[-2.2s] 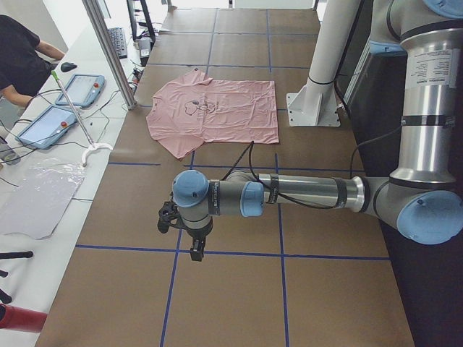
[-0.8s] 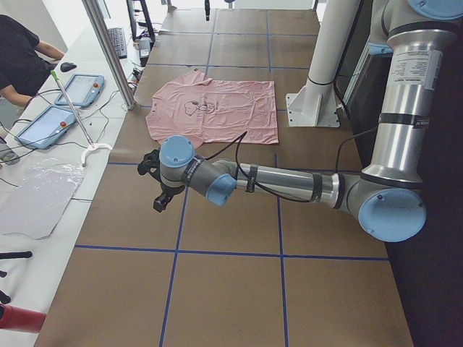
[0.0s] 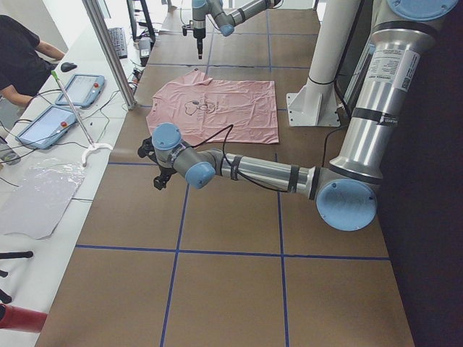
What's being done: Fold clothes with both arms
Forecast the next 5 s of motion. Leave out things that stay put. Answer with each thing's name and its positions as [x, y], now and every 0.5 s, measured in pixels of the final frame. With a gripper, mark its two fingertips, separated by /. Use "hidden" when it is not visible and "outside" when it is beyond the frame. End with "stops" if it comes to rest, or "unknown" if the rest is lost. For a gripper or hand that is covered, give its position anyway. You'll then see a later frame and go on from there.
robot's right gripper: [201, 60]/[201, 54] [196, 70]/[196, 62] [196, 72]/[196, 64] [198, 74]/[198, 67] [198, 75]/[198, 69] [197, 73]/[197, 71] [194, 73]/[194, 72] [192, 76]/[192, 76] [189, 83]/[189, 83] [189, 87]/[189, 87] [187, 89]/[187, 88]

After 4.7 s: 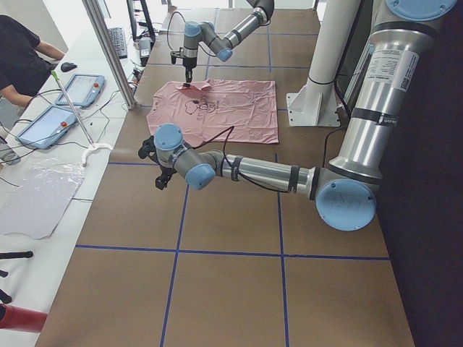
robot's left gripper: [165, 185]/[179, 168] [165, 186]/[178, 168] [164, 183]/[177, 165] [169, 165]/[176, 149] [179, 157]/[182, 142] [177, 161]/[180, 147] [178, 162]/[181, 149] [178, 162]/[181, 151] [179, 155]/[179, 155] [182, 136]/[182, 136] [189, 116]/[189, 116]
robot's right gripper: [188, 88]/[188, 88] [186, 89]/[186, 88] [188, 90]/[188, 84] [200, 75]/[202, 66] [206, 60]/[207, 52] stops

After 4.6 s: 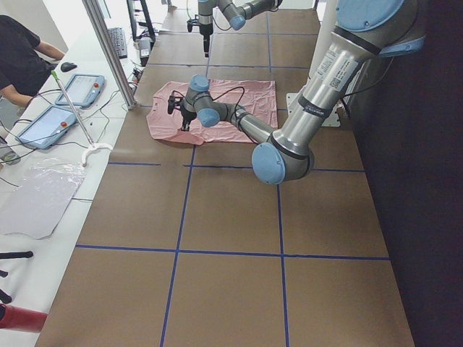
robot's left gripper: [184, 131]/[184, 131] [188, 114]/[188, 114] [186, 112]/[186, 112] [185, 111]/[185, 110] [185, 111]/[184, 100] [193, 119]/[193, 104] [215, 125]/[215, 109] [226, 128]/[227, 111] stops
robot's right gripper: [208, 58]/[208, 51] [209, 58]/[209, 50] [209, 59]/[210, 51] [210, 60]/[210, 52] [210, 60]/[210, 52] [214, 61]/[216, 54] [239, 69]/[241, 62] [262, 81]/[264, 73] [266, 82]/[268, 74] [269, 84]/[270, 76] [270, 86]/[272, 78]

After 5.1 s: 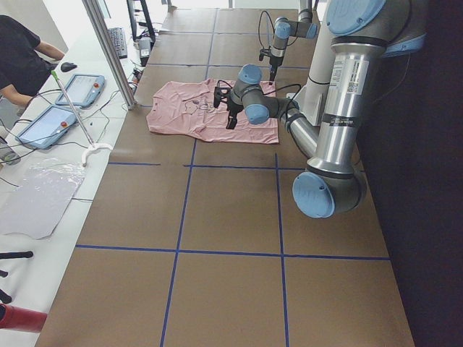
robot's left gripper: [228, 128]/[228, 112] [228, 128]/[229, 112] [228, 128]/[229, 112] [228, 128]/[229, 112] [228, 128]/[229, 112] [228, 128]/[229, 112] [228, 128]/[229, 112] [228, 128]/[228, 112] [227, 129]/[228, 113] [244, 134]/[242, 119] [277, 138]/[269, 126]

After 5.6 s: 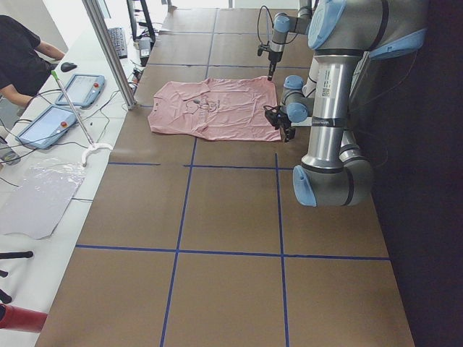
pink t-shirt: [216, 109] [216, 109] [216, 109] [216, 109] [216, 108] [216, 107] [221, 106] [229, 106] [234, 107] [228, 108] [222, 109]
robot's left gripper: [286, 142]/[277, 130] [283, 143]/[275, 132] [282, 145]/[274, 134] [281, 144]/[274, 135] [278, 140]/[277, 139] [278, 134]/[277, 134] [283, 122]/[283, 122] [299, 109]/[299, 109] [297, 109]/[297, 109] [272, 112]/[272, 112] [245, 121]/[245, 121]
robot's right gripper: [270, 81]/[270, 81] [270, 81]/[270, 81] [270, 81]/[270, 81] [269, 81]/[269, 80] [269, 81]/[269, 80] [269, 80]/[269, 79] [274, 74]/[274, 74] [289, 61]/[289, 61] [284, 61]/[284, 61] [257, 72]/[257, 71] [230, 67]/[230, 67]

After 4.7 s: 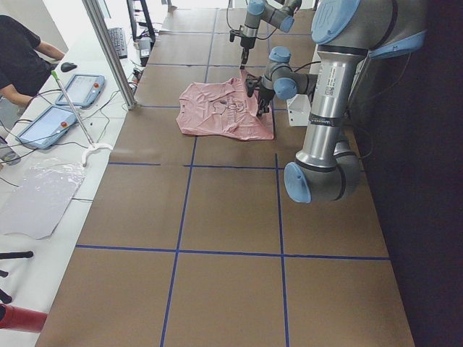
pink t-shirt: [224, 109] [220, 109] [216, 109] [213, 108] stops
robot's left gripper: [258, 116]/[258, 116] [234, 125]/[234, 125] [210, 131]/[210, 131] [200, 136]/[200, 136] [199, 136]/[199, 136] [198, 133]/[198, 133] [198, 132]/[197, 130] [194, 131]/[193, 119] [193, 131]/[193, 116] [196, 128]/[195, 113] [197, 127]/[196, 112]
robot's right gripper: [242, 70]/[242, 70] [223, 66]/[223, 66] [209, 72]/[209, 71] [196, 73]/[196, 72] [192, 74]/[192, 74] [192, 76]/[192, 75] [192, 77]/[193, 75] [197, 75]/[199, 69] [215, 72]/[217, 65] [228, 81]/[228, 74] [231, 82]/[231, 74]

